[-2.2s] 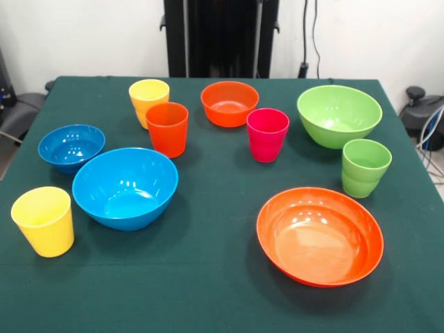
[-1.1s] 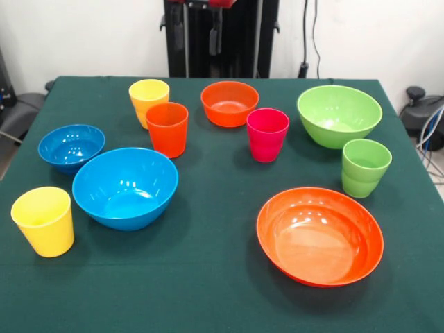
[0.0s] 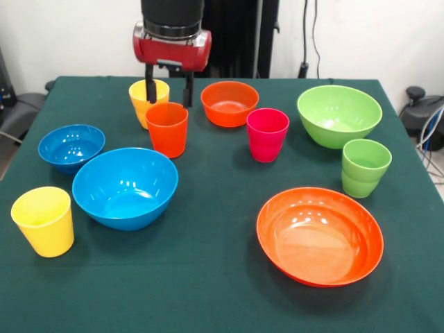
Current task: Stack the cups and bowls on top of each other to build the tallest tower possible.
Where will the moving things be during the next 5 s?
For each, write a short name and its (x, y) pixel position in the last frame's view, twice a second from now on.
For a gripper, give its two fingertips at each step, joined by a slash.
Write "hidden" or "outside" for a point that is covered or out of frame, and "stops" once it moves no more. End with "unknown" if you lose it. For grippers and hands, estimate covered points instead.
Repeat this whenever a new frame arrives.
gripper: (185, 107)/(158, 103) (167, 124)/(140, 120) (172, 148)/(143, 147) (196, 161)/(166, 163) (206, 163)/(176, 166) (206, 162)/(175, 166) (223, 145)/(195, 150) (264, 131)/(239, 140) (316, 103)/(295, 118) (378, 69)/(361, 86) (405, 50)/(391, 68)

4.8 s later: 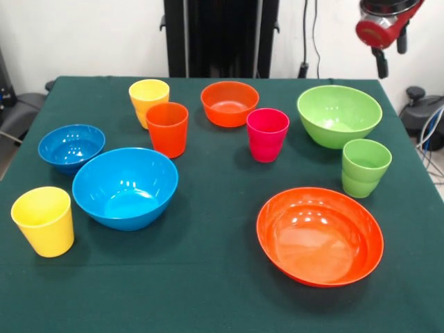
gripper: (395, 59)/(380, 77) (400, 47)/(387, 65) (383, 49)/(372, 67) (367, 59)/(357, 76) (363, 74)/(356, 89) (360, 85)/(354, 99) (348, 92)/(342, 106) (337, 101)/(333, 114) (333, 112)/(329, 124) (329, 114)/(325, 126) (320, 115)/(315, 128)

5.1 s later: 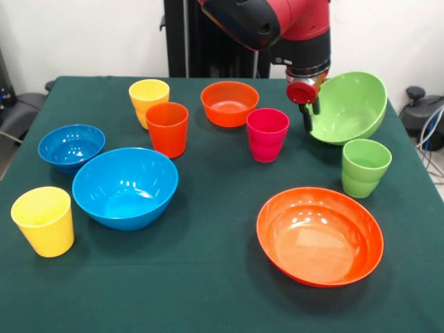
green bowl: (346, 109) (350, 108) (341, 103) (338, 105) (339, 105) (342, 102) (345, 99) (345, 99) (346, 98) (348, 95) (349, 94)
gripper: (318, 115)/(312, 128) (315, 114)/(310, 127) (311, 113)/(305, 125) (310, 113)/(304, 125) (315, 112)/(310, 125) (323, 110)/(318, 123) (325, 108)/(320, 121) (325, 108)/(320, 121) (325, 108)/(320, 121) (326, 113)/(325, 114) (328, 113)/(328, 113)

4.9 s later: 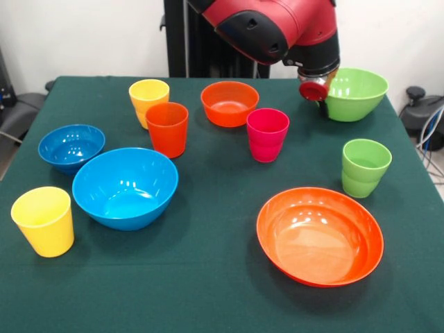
green bowl: (349, 94) (349, 96) (366, 82) (385, 63) (398, 31) (368, 6) hidden hidden hidden (340, 0) (346, 1)
gripper: (328, 113)/(328, 113) (333, 113)/(332, 113) (357, 104)/(357, 104) (384, 86)/(384, 86) (401, 54)/(401, 54) (382, 6)/(382, 6) outside outside outside outside outside

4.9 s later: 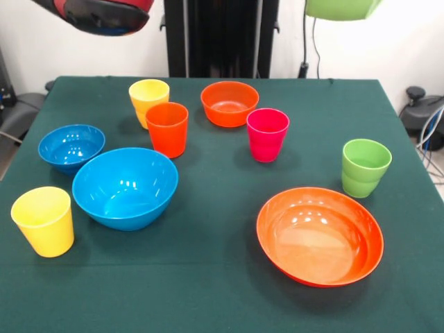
green bowl: (345, 0) (351, 6) (352, 17) (346, 33) (339, 38) (337, 37) (332, 40) (298, 61) (251, 65) (225, 65) (213, 78)
gripper: outside outside (372, 1)/(372, 1) (365, 18)/(365, 18) (354, 15)/(354, 15) (352, 3)/(352, 3) (347, 1)/(347, 1) (322, 31)/(322, 31) (264, 37)/(264, 37) (222, 29)/(222, 29) (221, 41)/(221, 41)

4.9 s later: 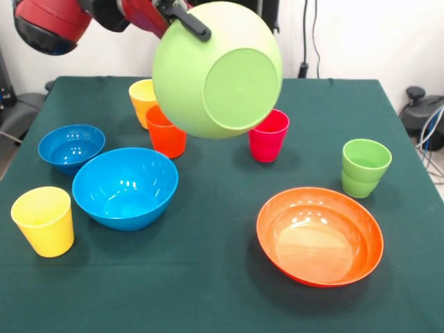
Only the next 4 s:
green bowl: (217, 70) (203, 96) (166, 106) (176, 103) (182, 101) (186, 101) (186, 102) (185, 101) (180, 99)
gripper: (221, 38)/(221, 38) (217, 63)/(217, 63) (180, 72)/(180, 72) (192, 68)/(192, 68) (202, 66)/(202, 66) (202, 66)/(202, 66) (203, 67)/(203, 67) (203, 67)/(203, 67) (196, 64)/(196, 64)

